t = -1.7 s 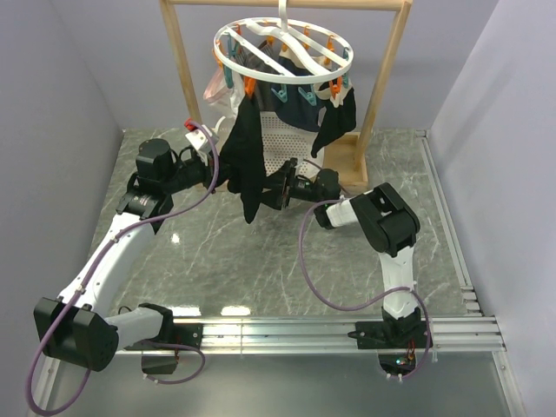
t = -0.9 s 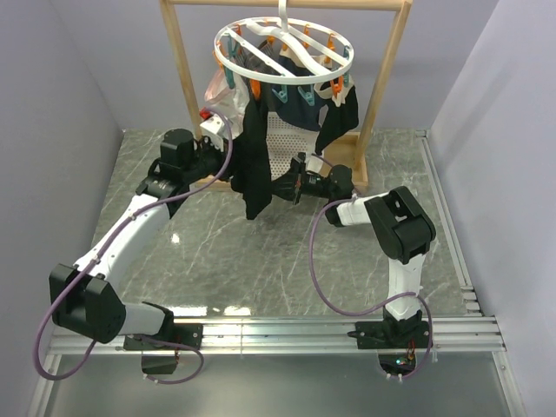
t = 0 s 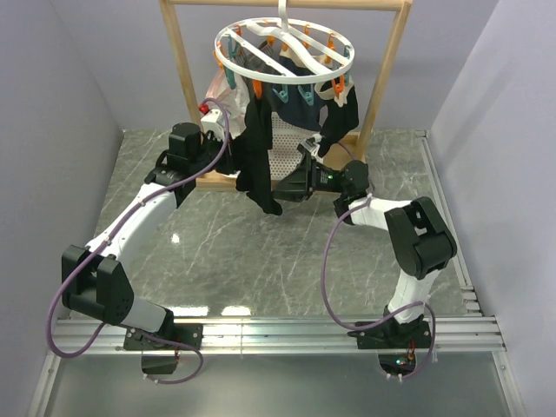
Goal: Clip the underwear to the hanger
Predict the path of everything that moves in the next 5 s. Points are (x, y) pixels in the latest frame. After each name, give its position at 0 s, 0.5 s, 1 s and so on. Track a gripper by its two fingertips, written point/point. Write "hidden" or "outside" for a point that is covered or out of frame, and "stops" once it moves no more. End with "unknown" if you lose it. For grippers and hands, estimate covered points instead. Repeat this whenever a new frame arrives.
black underwear: (255, 156) (259, 156) (266, 156) (278, 154) (276, 147) (275, 145) (274, 145) (274, 147) (274, 146) (272, 149) (263, 148)
robot's left gripper: (250, 159)/(250, 159) (254, 159)/(254, 159) (259, 161)/(259, 161) (277, 173)/(280, 174) (251, 173)/(271, 190) (271, 187)/(287, 215) (283, 177)/(285, 179) (268, 171)/(291, 195) (283, 182)/(300, 202) (271, 165)/(271, 165) (260, 179)/(260, 179)
robot's right gripper: (273, 187)/(270, 193) (270, 185)/(271, 184) (274, 181)/(274, 181) (289, 162)/(289, 162) (297, 161)/(297, 161) (293, 160)/(293, 160) (290, 160)/(290, 160) (294, 160)/(294, 160) (290, 166)/(290, 166) (290, 164)/(291, 166) (300, 150)/(308, 164)

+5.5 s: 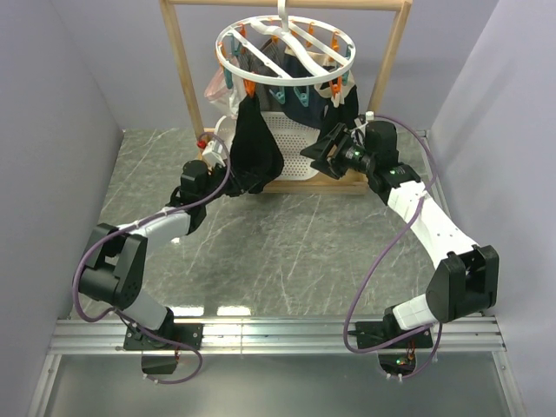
black underwear: (256, 147) (259, 147) (262, 149) (262, 149) (262, 149) (262, 149) (263, 149) (264, 149) (266, 150) stops
robot's left gripper: (258, 179)/(260, 179) (257, 175)/(265, 177) (253, 174)/(265, 183) (252, 168)/(266, 186) (289, 126)/(306, 144) (296, 102)/(316, 116) (304, 96)/(316, 104) (307, 97)/(312, 100) stops
robot's right gripper: (302, 152)/(311, 163) (304, 152)/(314, 162) (304, 157)/(315, 166) (319, 158)/(330, 161) (332, 120)/(343, 117) (330, 101)/(346, 97) (328, 95)/(341, 89) (304, 102)/(319, 95) (303, 91)/(320, 88) (296, 92)/(313, 90) (302, 88)/(310, 88)

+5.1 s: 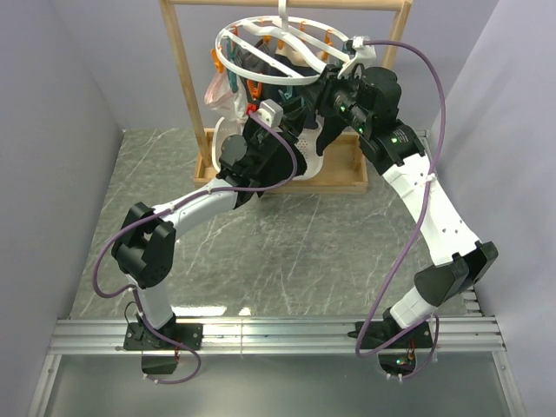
black underwear: (270, 151) (269, 152) (269, 150) (270, 150) (271, 151) (267, 151) (266, 151) (263, 150) stops
robot's left gripper: (308, 98)/(313, 102) (298, 110)/(311, 123) (303, 95)/(309, 100) (304, 95)/(306, 97) (305, 98)/(307, 100) (286, 113)/(303, 141) (297, 136)/(297, 166) (301, 144)/(292, 172) (296, 154)/(285, 180) (292, 151)/(280, 177) (280, 167)/(279, 170)
robot's right gripper: (302, 88)/(310, 88) (303, 88)/(310, 88) (299, 89)/(306, 89) (297, 88)/(308, 88) (306, 89)/(306, 89) (303, 90)/(305, 90) (297, 92)/(300, 92) stops

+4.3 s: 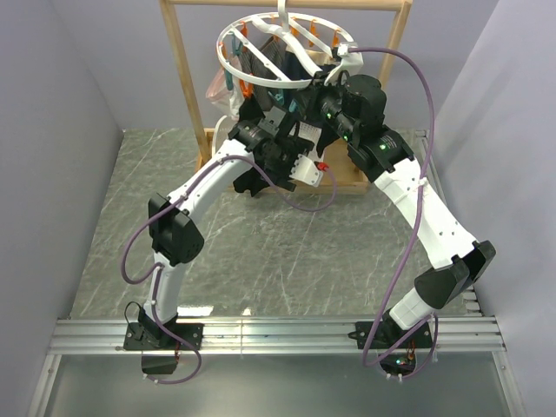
robot's left gripper: (294, 153)/(282, 179) (286, 159)/(278, 175) (278, 173)/(278, 173) (269, 158)/(269, 158) (270, 134)/(270, 134) (273, 129)/(273, 129) (273, 125)/(273, 125) (274, 124)/(274, 124) (274, 121)/(274, 121) stops
robot's right gripper: (295, 94)/(298, 93) (294, 94)/(298, 94) (294, 94)/(298, 93) (294, 95)/(298, 95) (290, 98)/(293, 97) (285, 101)/(288, 100) (284, 103)/(287, 102) stops

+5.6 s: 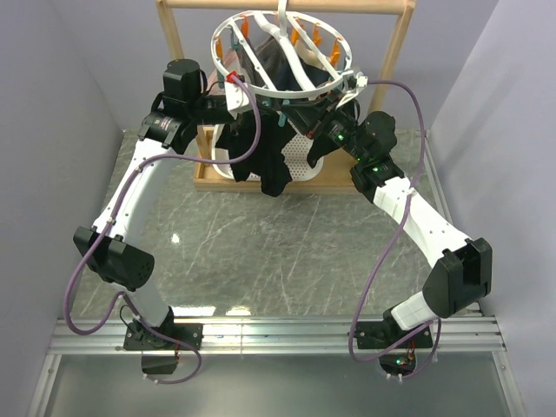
black underwear: (259, 145) (258, 144) (260, 143) (262, 140) (263, 139) (263, 138) (263, 137) (262, 137) (261, 139) (265, 139) (267, 137)
robot's left gripper: (275, 114)/(275, 114) (275, 111)/(275, 111) (275, 108)/(275, 108) (277, 110)/(277, 110) (278, 106)/(278, 106) (280, 109)/(280, 109) (280, 103)/(280, 103) (281, 101)/(281, 101) (281, 101)/(281, 101) (278, 114)/(278, 114) (274, 126)/(284, 149)
robot's right gripper: (282, 107)/(284, 106) (281, 107)/(283, 106) (281, 105)/(283, 104) (286, 101)/(287, 101) (287, 100)/(289, 100) (287, 99)/(289, 99) (286, 100)/(287, 100) (284, 100)/(286, 100) (278, 104)/(282, 105) (280, 110)/(289, 110) (299, 122)/(315, 116)

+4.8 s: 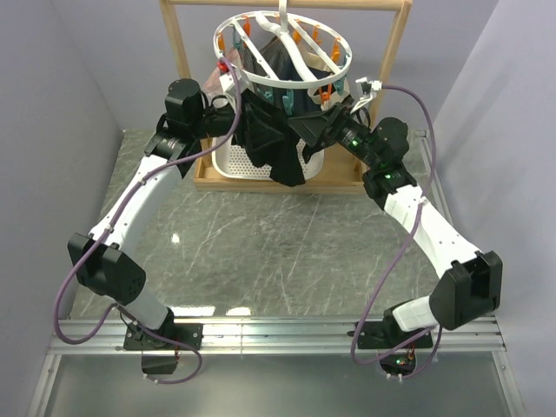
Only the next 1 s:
black underwear: (269, 138) (264, 136) (269, 125)
robot's left gripper: (277, 123)/(283, 135) (255, 127)/(271, 151) (195, 146)/(223, 157)
robot's right gripper: (289, 119)/(302, 115) (314, 129)/(333, 122) (338, 150)/(361, 136)

